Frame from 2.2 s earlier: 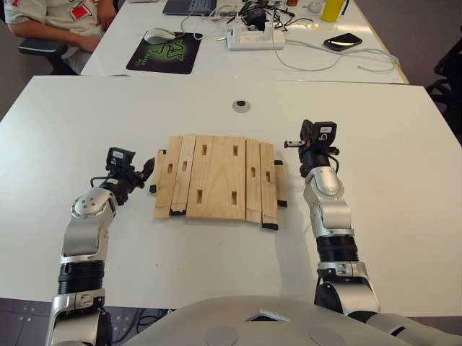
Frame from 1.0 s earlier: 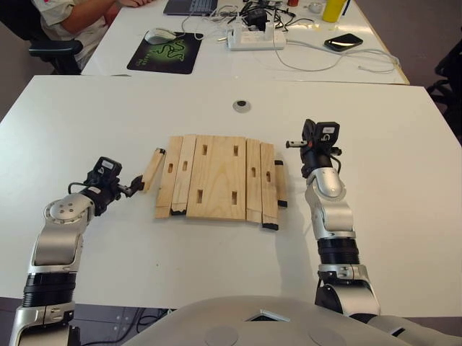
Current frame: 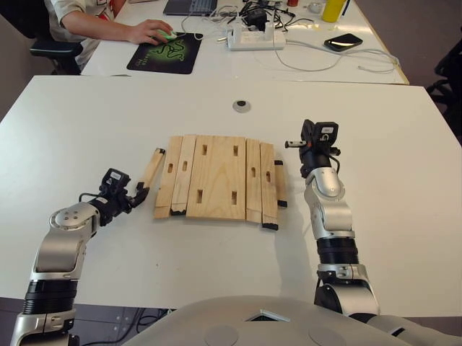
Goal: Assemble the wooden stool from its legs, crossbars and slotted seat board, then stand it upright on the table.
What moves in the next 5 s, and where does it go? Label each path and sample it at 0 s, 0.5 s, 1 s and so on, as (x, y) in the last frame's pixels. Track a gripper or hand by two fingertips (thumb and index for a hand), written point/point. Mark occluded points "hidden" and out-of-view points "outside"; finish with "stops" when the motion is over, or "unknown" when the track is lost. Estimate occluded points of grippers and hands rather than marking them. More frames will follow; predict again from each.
short wooden crossbar: (151, 170) (148, 164) (157, 131) (193, 86) (223, 75) (229, 75) (234, 79) (238, 78) (258, 90) (276, 126) (278, 142)
left gripper: (138, 184)/(149, 188) (136, 177)/(144, 182) (144, 148)/(153, 154) (177, 111)/(186, 119) (202, 103)/(211, 113) (205, 102)/(214, 112) (210, 104)/(219, 115) (203, 107)/(218, 121) (181, 108)/(205, 124) (165, 119)/(179, 126) (162, 126)/(168, 128)
right gripper: (305, 120)/(310, 120) (306, 119)/(310, 120) (288, 100)/(291, 99) (254, 70)/(254, 60) (242, 66)/(241, 48) (246, 70)/(244, 52) (250, 70)/(246, 53) (255, 66)/(250, 51) (271, 78)/(269, 65) (283, 116)/(284, 107) (282, 132)/(285, 125)
person's mouse hand: (160, 26)/(173, 30) (160, 25)/(173, 29) (152, 16)/(161, 19) (139, 2)/(144, 6) outside outside outside outside outside outside outside

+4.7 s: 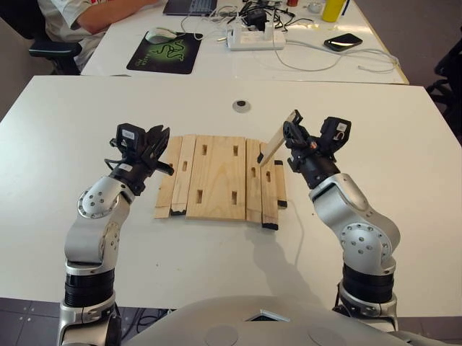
short wooden crossbar: (279, 138) (276, 144) (273, 149) (271, 154) (271, 154) (271, 155) (272, 154) (272, 154) (269, 156) (266, 156) (264, 155)
wooden leg with black-taped end: (269, 186) (269, 186) (269, 186) (269, 186) (270, 186) (270, 186) (273, 186) (277, 186) stops
short wooden crossbar: (281, 183) hidden hidden hidden hidden hidden hidden hidden hidden hidden (292, 183)
left gripper: (162, 125)/(170, 128) (161, 126)/(167, 128) (159, 127)/(164, 128) (159, 127)/(163, 127) (162, 122)/(166, 121) (165, 117)/(170, 116) (166, 113)/(172, 112) (166, 109)/(172, 108) stops
right gripper: (284, 130)/(286, 121) (281, 134)/(284, 128) (277, 139)/(282, 134) (274, 142)/(280, 139) (275, 143)/(282, 140) (276, 143)/(283, 141) (276, 142)/(283, 140) (272, 143)/(280, 141) (267, 148)/(276, 147) (262, 153)/(274, 152) (258, 154)/(273, 152)

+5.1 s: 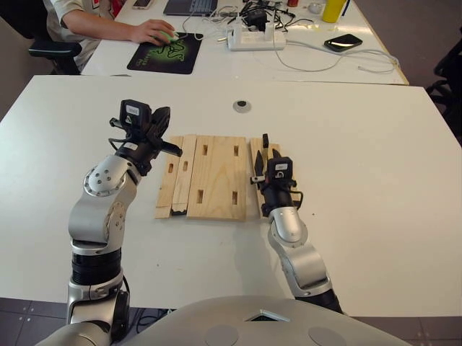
left gripper: (165, 108)/(170, 107) (159, 113)/(164, 112) (155, 113)/(160, 112) (153, 114)/(158, 112) (152, 113)/(157, 112) (151, 112)/(156, 111) (150, 111)/(154, 110) (146, 113)/(150, 111) (137, 120)/(141, 118) (129, 125)/(133, 123) (127, 125)/(130, 123)
right gripper: (258, 150)/(274, 149) (263, 115)/(278, 112) (255, 75)/(258, 72) (246, 91)/(249, 88) (245, 90)/(247, 88) (248, 96)/(250, 93) (250, 102)/(253, 99) (294, 52)/(301, 46) (274, 143)/(286, 133) (259, 214)/(274, 200) (263, 207)/(279, 193)

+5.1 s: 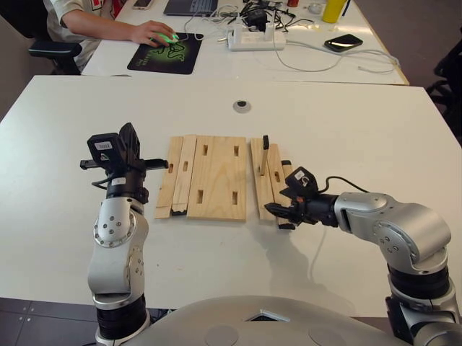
short wooden crossbar: (264, 155) (264, 155) (263, 155) (262, 155) (265, 155) (268, 150) (270, 143) (253, 113) (254, 112) (260, 73) (255, 19)
slotted wooden leg: (262, 179) (262, 179) (262, 179) (261, 179) (261, 178) (264, 173) (268, 165) (261, 143) (260, 143) (262, 112) (258, 58)
wooden leg with black-taped end: (279, 186) (282, 185) (286, 182) (288, 180) (289, 180) (292, 178) (297, 177) stops
short wooden crossbar: (292, 183) (293, 183) (298, 181) (301, 180) (301, 179) (305, 177) (310, 174) hidden hidden hidden (311, 173)
left gripper: (126, 125)/(130, 123) (124, 120)/(128, 118) (123, 116)/(126, 114) (122, 111)/(126, 109) (123, 108)/(127, 105) (124, 105)/(128, 103) (124, 102)/(128, 99) (124, 99)/(128, 97) (124, 98)/(129, 96) (124, 97)/(129, 95) (132, 81)/(136, 75)
right gripper: (264, 206)/(279, 192) (263, 219)/(277, 206) (260, 218)/(274, 205) (258, 209)/(274, 197) (255, 208)/(274, 197) (260, 202)/(279, 193) (274, 188)/(288, 183) (266, 157)/(284, 150) (265, 158)/(285, 150) (267, 126)/(290, 121) (268, 79)/(295, 70)

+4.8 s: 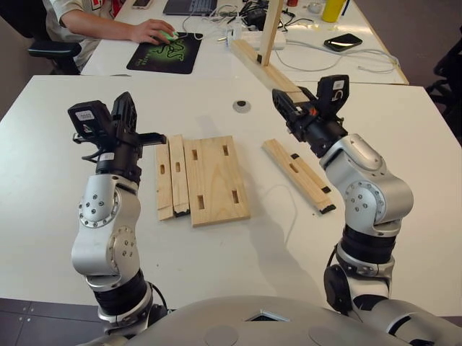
short wooden crossbar: (271, 26) (233, 9) (210, 10) (198, 18) (191, 21) (189, 22) (188, 24) (186, 29) (191, 55) (201, 120) (203, 150)
slotted wooden leg: (269, 73) (242, 37) (221, 39) (212, 58) (206, 64) (202, 66) (199, 67) (190, 72) (179, 92) (169, 129) (163, 150)
left gripper: (123, 94)/(128, 92) (145, 62)/(147, 51) (160, 49)/(150, 14) (159, 54)/(150, 12) (154, 54)/(153, 28) (152, 53)/(152, 34) (151, 54)/(151, 36) (146, 58)/(147, 41) (144, 76)/(146, 62) (145, 107)/(156, 100) (142, 127)/(157, 122)
right gripper: (273, 90)/(299, 86) (262, 62)/(289, 44) (255, 67)/(279, 43) (252, 85)/(271, 58) (248, 92)/(266, 63) (244, 96)/(261, 67) (243, 100)/(257, 72) (247, 95)/(258, 67) (271, 60)/(286, 40) (313, 82)/(339, 74) (315, 91)/(345, 89)

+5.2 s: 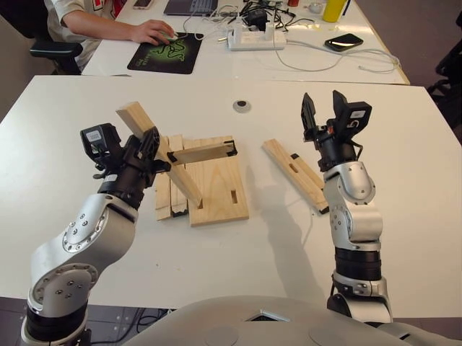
short wooden crossbar: (202, 153) (204, 159) (210, 162) (206, 160) (203, 164) (205, 174) (207, 185) (206, 185) (205, 179) (208, 179) (203, 179)
slotted wooden leg: (162, 154) (161, 161) (166, 157) (162, 156) (159, 162) (160, 170) (162, 177) (161, 175) (159, 166) (161, 166) (157, 167)
slotted wooden seat board: (214, 181) (216, 181) (213, 181) (212, 181) (210, 181) (207, 183) (204, 184) (207, 183) (212, 177) stops
left gripper: (139, 133)/(155, 127) (139, 141)/(155, 137) (146, 137)/(164, 132) (141, 137)/(159, 131) (136, 146)/(155, 139) (140, 158)/(159, 151) (144, 170)/(163, 163) (144, 170)/(165, 165) (143, 163)/(171, 162) (132, 140)/(168, 138) (121, 115)/(154, 119)
right gripper: (306, 92)/(334, 90) (309, 99)/(323, 99) (304, 105)/(309, 103) (304, 108)/(307, 106) (304, 107)/(308, 105) (302, 104)/(306, 101) (300, 100)/(304, 98) (302, 105)/(305, 103) (308, 110)/(312, 108) stops

